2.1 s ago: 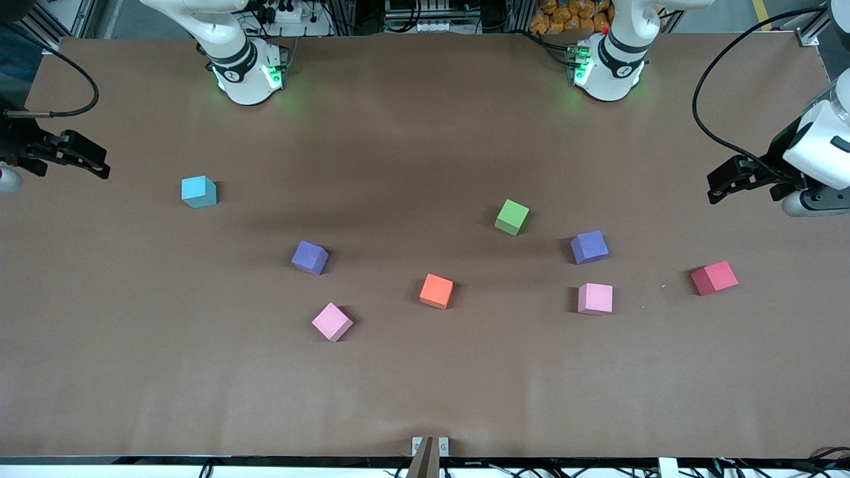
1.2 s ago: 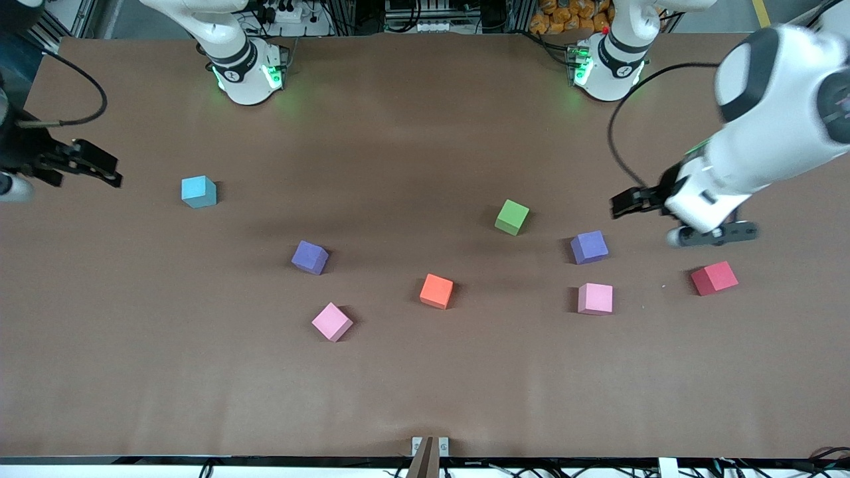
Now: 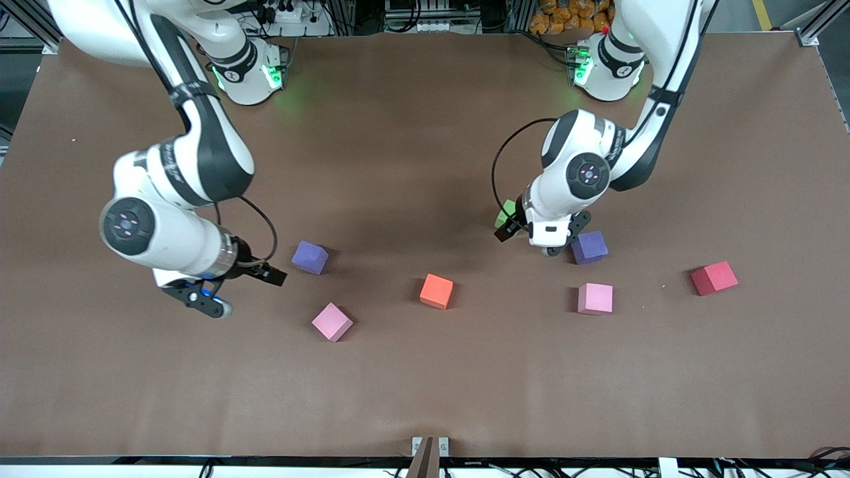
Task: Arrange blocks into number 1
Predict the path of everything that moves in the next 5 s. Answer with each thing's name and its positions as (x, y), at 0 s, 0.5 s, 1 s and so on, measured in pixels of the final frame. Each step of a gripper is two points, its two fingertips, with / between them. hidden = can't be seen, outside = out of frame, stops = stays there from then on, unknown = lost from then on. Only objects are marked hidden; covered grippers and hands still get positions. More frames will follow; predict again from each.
green block: (511, 216) (511, 216) (511, 216) (511, 216) (502, 218) hidden hidden hidden hidden (424, 143) (424, 143)
purple block: (309, 258) (309, 258) (309, 258) (309, 258) (309, 258) (309, 258) (304, 261) (310, 262) (329, 255) (359, 240) (412, 200)
robot's left gripper: (501, 233)/(525, 208) (504, 236)/(526, 211) (504, 233)/(525, 207) (504, 233)/(523, 207) (486, 217)/(502, 205) (440, 183)/(460, 179) (418, 149)/(436, 148) (413, 138)/(431, 138) (417, 166)/(449, 161) (500, 228)/(534, 215) (580, 257)/(618, 248)
robot's right gripper: (246, 259)/(282, 277) (269, 252)/(301, 270) (280, 245)/(312, 260) (293, 245)/(324, 259) (297, 243)/(327, 257) (300, 245)/(325, 257) (294, 251)/(315, 258) (301, 251)/(323, 257) (306, 248)/(329, 254) (347, 229)/(371, 232) (404, 184)/(427, 185)

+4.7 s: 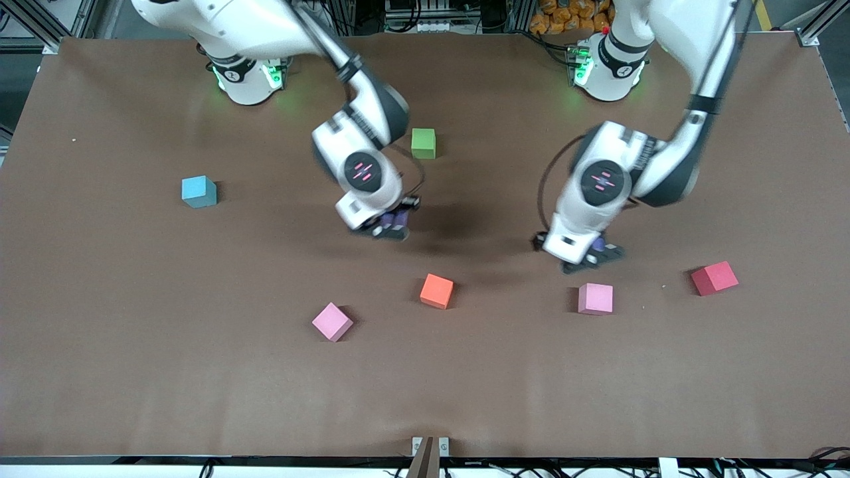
purple block: (394, 219) (425, 185) (429, 167) (426, 160) (424, 157) (424, 157) (424, 157) (424, 157) (424, 157) hidden hidden
robot's left gripper: (544, 248)/(580, 237) (588, 258)/(626, 251) (583, 255)/(618, 248) (578, 255)/(613, 248) (579, 254)/(606, 248) (568, 252)/(590, 249) (499, 229)/(521, 229) (437, 206)/(458, 205) (416, 198)/(436, 197) (414, 188)/(434, 187) (414, 183)/(433, 182)
robot's right gripper: (381, 204)/(405, 207) (413, 176)/(436, 177) (416, 162)/(438, 162) (410, 154)/(432, 155) (409, 151)/(436, 151) (394, 162)/(428, 165) (343, 211)/(375, 223) (298, 255)/(326, 275) (301, 289)/(324, 315) (298, 309)/(320, 335) (312, 310)/(334, 335)

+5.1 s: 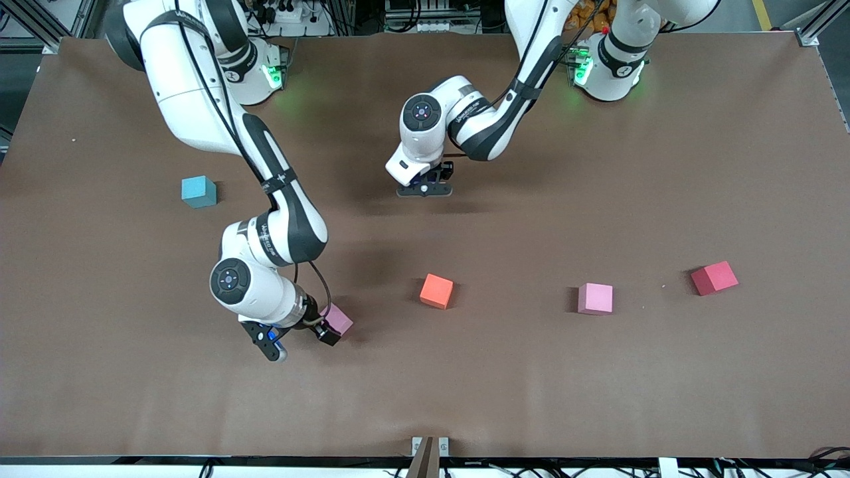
pink block: (332, 321) (332, 321) (332, 321) (333, 322) (344, 318) (371, 290) (394, 248) (412, 216) hidden hidden hidden
robot's left gripper: (414, 182)/(433, 182) (414, 180)/(433, 179) (412, 177)/(432, 177) (417, 203)/(451, 199) (470, 256)/(504, 242) (541, 293)/(578, 285) (580, 298)/(618, 298) (584, 295)/(621, 297) (583, 297)/(620, 299) (583, 300)/(617, 302) (585, 302)/(608, 304)
robot's right gripper: (313, 310)/(336, 336) (317, 314)/(340, 339) (322, 312)/(345, 335) (324, 317)/(342, 335) (331, 317)/(349, 329) (350, 294)/(374, 296) (383, 244)/(406, 242) (405, 215)/(427, 212) (413, 202)/(434, 200) (413, 197)/(434, 194) (412, 195)/(440, 191)

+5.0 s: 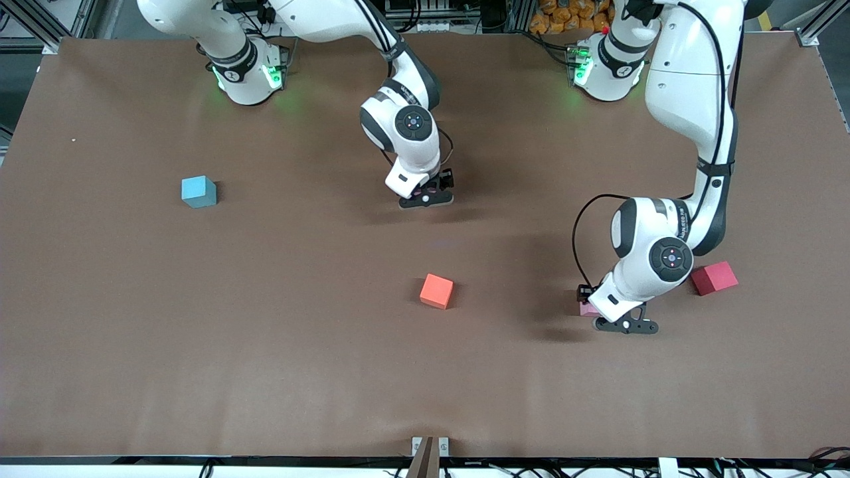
pink block: (596, 301) (578, 297) (532, 277) (487, 257) (457, 240) (445, 227) (439, 222) (434, 219) (433, 219) (428, 214) (428, 214)
robot's left gripper: (585, 303)/(608, 304) (567, 297)/(590, 298) (520, 275)/(544, 273) (466, 251)/(488, 246) (439, 239)/(461, 233) (427, 227)/(449, 223) (423, 222)/(444, 219) (418, 218)/(439, 216) stops
robot's right gripper: (411, 195)/(440, 191) (381, 211)/(416, 209) (306, 241)/(344, 238) (223, 261)/(267, 260) (136, 234)/(186, 235) (82, 192)/(138, 190) (61, 185)/(117, 182) (57, 181)/(113, 177) stops

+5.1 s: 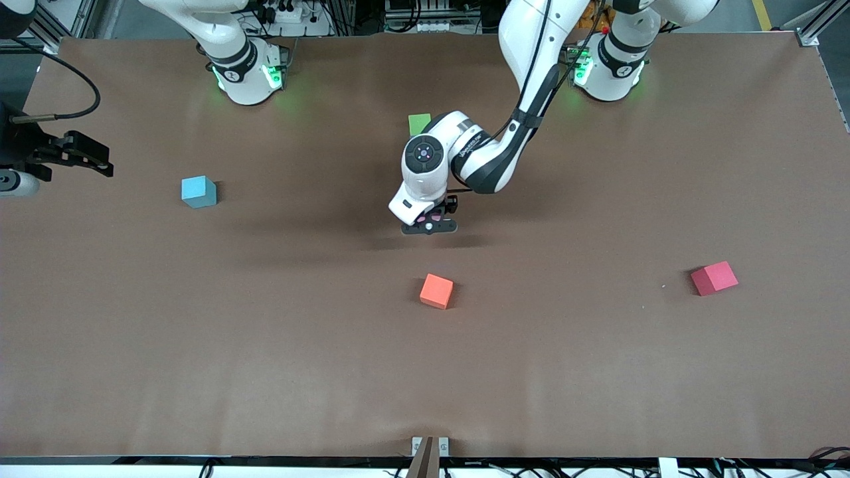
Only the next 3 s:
robot's left gripper: (415, 217)/(439, 215) (423, 248)/(459, 240) (545, 283)/(587, 270) (703, 242)/(751, 232) (730, 193)/(783, 183) (721, 167)/(777, 159) (731, 165)/(787, 159)
robot's right gripper: (54, 176)/(111, 172) (54, 176)/(111, 172) (55, 178)/(112, 174) (54, 178)/(111, 174) (52, 181)/(109, 176) (49, 188)/(106, 186) (39, 186)/(97, 186)

